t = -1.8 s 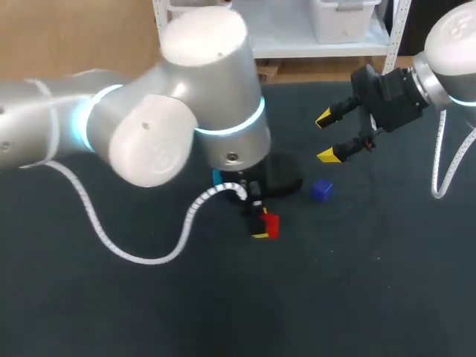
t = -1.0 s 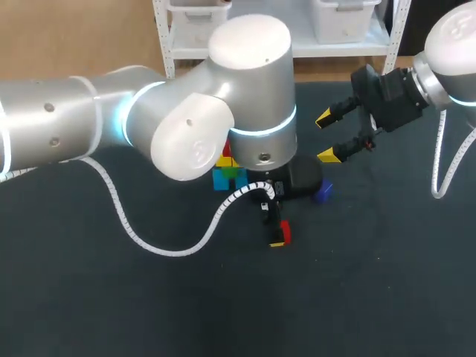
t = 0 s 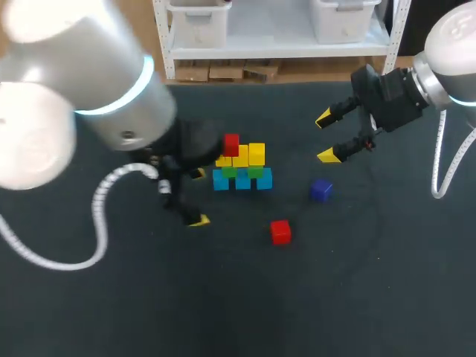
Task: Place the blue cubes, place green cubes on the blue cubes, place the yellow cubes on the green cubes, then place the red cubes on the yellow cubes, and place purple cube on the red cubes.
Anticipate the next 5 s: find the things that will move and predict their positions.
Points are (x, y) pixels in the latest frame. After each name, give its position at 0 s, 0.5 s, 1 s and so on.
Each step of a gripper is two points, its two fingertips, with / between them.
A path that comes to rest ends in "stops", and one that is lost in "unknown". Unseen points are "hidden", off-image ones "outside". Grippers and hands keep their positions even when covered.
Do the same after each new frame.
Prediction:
red cube: (280, 232) (280, 232) (280, 232) (280, 232) (280, 232) (280, 232) (280, 232) (282, 223) (284, 214) (286, 183) (280, 151)
robot's left gripper: (201, 177)/(204, 220) (138, 164)/(141, 206) (135, 156)/(136, 198) stops
robot's right gripper: (321, 157)/(320, 125) (321, 157)/(320, 125) (321, 157)/(320, 125) (319, 170)/(313, 136) (315, 214)/(309, 175) (309, 245)/(298, 206) (294, 251)/(285, 213) (288, 245)/(281, 215) (284, 234)/(280, 221) (289, 187)/(287, 174) (285, 147)/(284, 134)

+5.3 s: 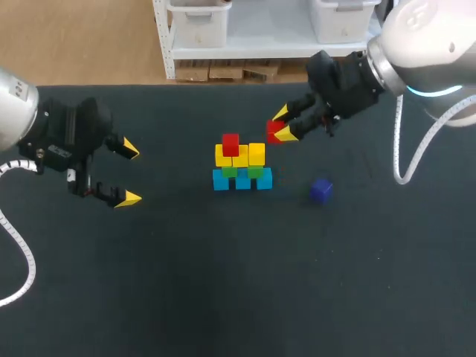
red cube: (276, 132) (265, 134) (254, 137) (251, 139) (249, 140) (248, 141) stops
robot's right gripper: (278, 135)/(277, 124) (265, 134)/(263, 122) (256, 140)/(254, 129) (253, 142)/(251, 132) (250, 143)/(249, 133) (250, 144)/(248, 133) (251, 145)/(249, 134) (251, 147)/(249, 133) (256, 144)/(254, 119) (267, 141)/(267, 136) (266, 142)/(266, 142)

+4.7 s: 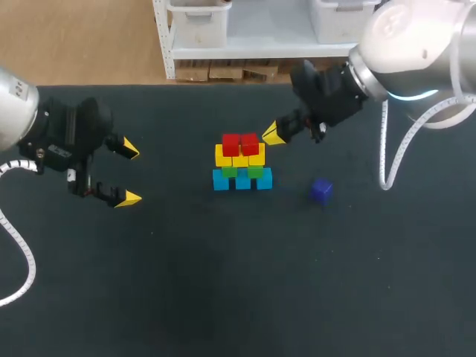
purple cube: (321, 190) (321, 190) (321, 190) (321, 190) (321, 190) (321, 190) (321, 190) (321, 190) (322, 191) (323, 188) (318, 167)
robot's right gripper: (266, 140)/(266, 140) (265, 143)/(265, 143) (263, 144)/(263, 143) (261, 144)/(261, 144) (271, 139)/(271, 139) (311, 167)/(302, 148) (347, 179)/(318, 148) (344, 185)/(314, 158) (336, 195)/(315, 177) (331, 192)/(318, 182) (326, 182)/(315, 173)

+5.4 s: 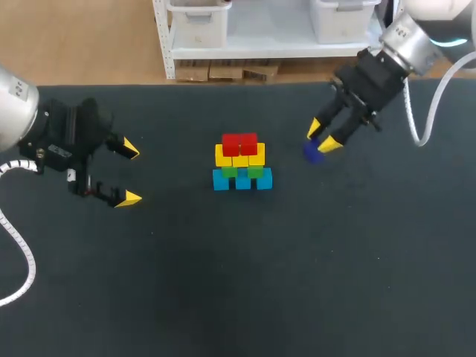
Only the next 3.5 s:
purple cube: (314, 151) (290, 135) (266, 120) (242, 128) (239, 130) stops
robot's right gripper: (319, 150)/(311, 140) (297, 120)/(294, 110) (269, 119)/(268, 107) (245, 128)/(244, 116) (242, 130)/(240, 118) stops

